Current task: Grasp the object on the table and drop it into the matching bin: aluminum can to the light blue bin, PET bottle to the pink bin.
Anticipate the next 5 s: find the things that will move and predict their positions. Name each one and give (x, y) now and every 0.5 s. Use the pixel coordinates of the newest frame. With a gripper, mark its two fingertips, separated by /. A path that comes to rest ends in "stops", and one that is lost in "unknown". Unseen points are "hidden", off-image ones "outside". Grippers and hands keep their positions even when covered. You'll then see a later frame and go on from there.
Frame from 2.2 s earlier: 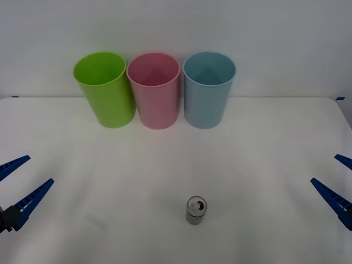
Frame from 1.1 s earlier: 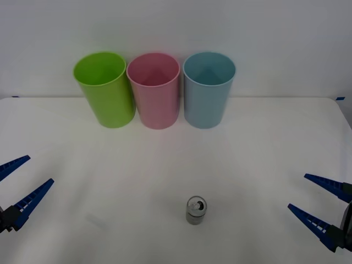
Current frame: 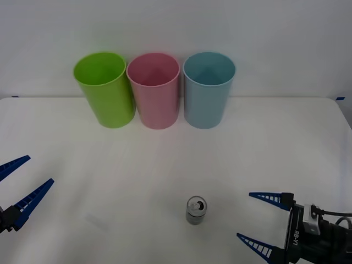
aluminum can: (196, 210) (196, 210) (196, 210) (196, 210) (196, 210) (194, 210) (193, 207) (202, 197) (225, 178) (238, 138) (250, 99)
robot's right gripper: (240, 232)/(251, 195) (217, 229)/(227, 194) (195, 229)/(206, 194) (180, 227)/(192, 193) (177, 226)/(190, 192) (179, 217)/(186, 199) (182, 206)/(183, 204) (190, 195)/(191, 192) (215, 173)/(217, 171) (245, 136)/(247, 134) (253, 87)/(255, 85)

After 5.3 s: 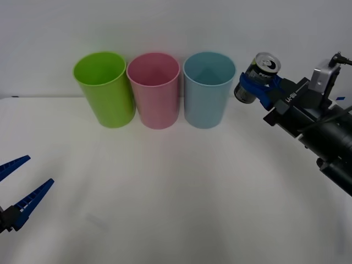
aluminum can: (257, 78) (237, 61) (217, 44) (210, 37) (208, 43) hidden hidden hidden hidden hidden hidden
robot's right gripper: (245, 69)/(247, 67) (225, 45)/(228, 44) (206, 32)/(208, 31) (202, 29)/(204, 28) (197, 31)/(209, 27) (185, 38)/(216, 27) (194, 48)/(225, 35) (207, 72)/(237, 54) (231, 111)/(258, 87) (259, 149)/(283, 121) (282, 192)/(303, 161)

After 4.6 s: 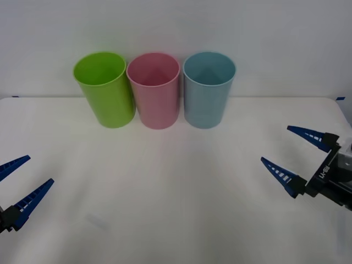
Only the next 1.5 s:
robot's right gripper: (265, 157)/(289, 129) (284, 199)/(305, 168) (296, 222)/(316, 188) (293, 214)/(313, 182)

